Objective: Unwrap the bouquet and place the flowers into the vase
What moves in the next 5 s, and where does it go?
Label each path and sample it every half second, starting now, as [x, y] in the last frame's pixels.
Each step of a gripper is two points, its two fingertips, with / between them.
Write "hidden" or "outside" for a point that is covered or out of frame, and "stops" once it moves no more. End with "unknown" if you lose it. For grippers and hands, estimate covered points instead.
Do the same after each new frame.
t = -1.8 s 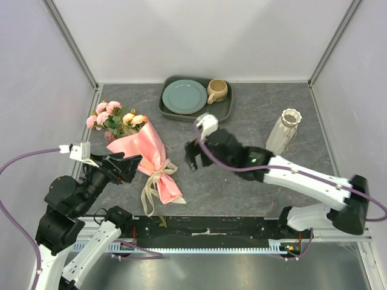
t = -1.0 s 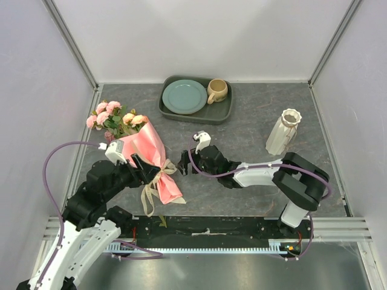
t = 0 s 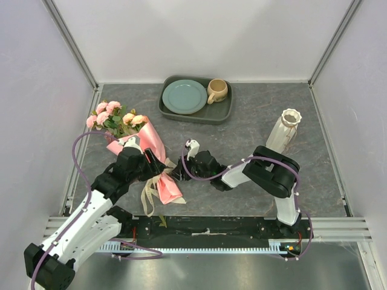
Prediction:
robot's left gripper: [154, 170]/[164, 165] [155, 176]/[161, 173] [151, 183]/[156, 179] [153, 185]/[156, 183] [157, 178]/[157, 178] [164, 173]/[164, 173] [167, 171]/[167, 171] [162, 175]/[167, 171] [151, 186]/[156, 182] [149, 192]/[153, 190] [153, 189]/[153, 189]
robot's right gripper: [170, 174]/[175, 171] [174, 165]/[177, 163] [176, 167]/[182, 164] [176, 169]/[182, 165] [174, 172]/[180, 167] [162, 186]/[168, 175] [162, 181]/[167, 174] [167, 172]/[167, 172] stops

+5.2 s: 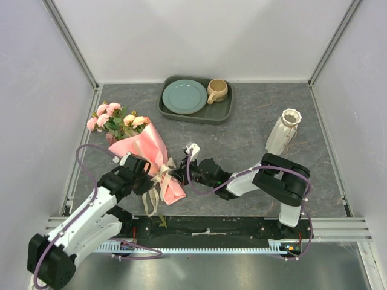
cream ribbon: [157, 184] [161, 171] [161, 164] [162, 167] [163, 170] [164, 172] [166, 171] [169, 169] [175, 166] stops
pink wrapping paper: [149, 156] [152, 152] [155, 152] stops
robot's left gripper: [152, 186]/[152, 186] [140, 174]/[140, 174] [104, 154]/[104, 154] [44, 154]/[44, 154] [96, 171]/[114, 163] [164, 163]/[165, 162] [160, 168]/[160, 168] [156, 166]/[160, 164] [160, 165]/[164, 164] [165, 171]/[167, 170] [166, 169]/[167, 168]
robot's right gripper: [170, 173]/[170, 173] [193, 160]/[193, 160] [200, 160]/[200, 160] [200, 161]/[200, 161] [192, 164]/[192, 164] [198, 153]/[198, 153] [216, 131]/[216, 131] [231, 122]/[236, 121] [184, 155]/[195, 149] [174, 168]/[174, 168] [173, 170]/[173, 170]

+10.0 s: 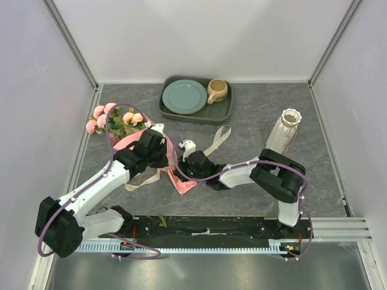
cream ribbon: [175, 163] [171, 162] [149, 149] [92, 137] [117, 150] [146, 172] [151, 174] [149, 176] [166, 169] [221, 147] [295, 148]
robot's left gripper: [167, 161]/[167, 161] [154, 149]/[154, 149] [118, 112]/[118, 112] [23, 94]/[23, 94] [94, 86]/[94, 86] [154, 118]/[154, 118] [154, 121]/[154, 121] [154, 121]/[154, 121] [153, 125]/[153, 125] [149, 147]/[157, 147] [143, 154]/[152, 156]
robot's right gripper: [175, 172]/[175, 172] [175, 172]/[175, 172] [174, 172]/[174, 172] [174, 172]/[174, 172] [172, 172]/[173, 172] [164, 162]/[176, 145] [154, 170]/[170, 155] [143, 167]/[164, 161] [163, 161]/[163, 161] [250, 123]/[250, 123] [350, 103]/[350, 103]

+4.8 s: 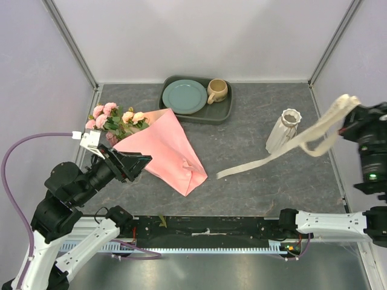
cream ribbon: [305, 138] [269, 172] [280, 166] [285, 175] [286, 179] [284, 177] [280, 173] [280, 170] stops
pink wrapping paper: [163, 150] [163, 150] [164, 149] [167, 147] [176, 144] [179, 143] [180, 145] [180, 145] stops
robot's left gripper: [143, 152]/[152, 155] [144, 155]/[153, 157] [142, 157]/[152, 160] [142, 159]/[152, 161] [140, 161]/[150, 164] [139, 162]/[148, 165] [139, 163]/[148, 166] [147, 170]/[156, 171] [141, 179]/[152, 180] [140, 170]/[152, 169] [128, 159]/[140, 159]
robot's right gripper: [346, 100]/[346, 100] [271, 122]/[271, 122] [316, 133]/[316, 133] [322, 138]/[322, 138] [321, 139]/[328, 142] [307, 136]/[332, 148] [293, 147]/[317, 159] [213, 153]/[233, 147] [180, 151]/[195, 145] [164, 157]/[175, 150] [140, 188]/[147, 176]

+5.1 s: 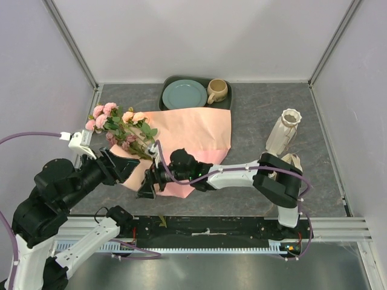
pink wrapping paper: [177, 149] [169, 155] [168, 156] [168, 156] [168, 156] [168, 156] [167, 158] [167, 158] [167, 159] [171, 162] [175, 165]
robot's left gripper: [128, 159]/[139, 159] [138, 161]/[149, 160] [156, 175]/[169, 170] [156, 186]/[168, 177] [166, 184]/[173, 178] [178, 177]/[178, 177] [183, 186]/[183, 186] [183, 187]/[183, 187] [180, 187]/[184, 187] [178, 180]/[184, 179] [178, 181]/[184, 180]
robot's right gripper: [135, 197]/[142, 185] [140, 198]/[147, 185] [181, 169]/[198, 164] [192, 170]/[209, 166] [193, 169]/[210, 165] [199, 165]/[216, 161] [193, 167]/[211, 162] [172, 165]/[187, 158] [189, 161]/[189, 161] [215, 186]/[216, 186] [226, 201]/[238, 197]

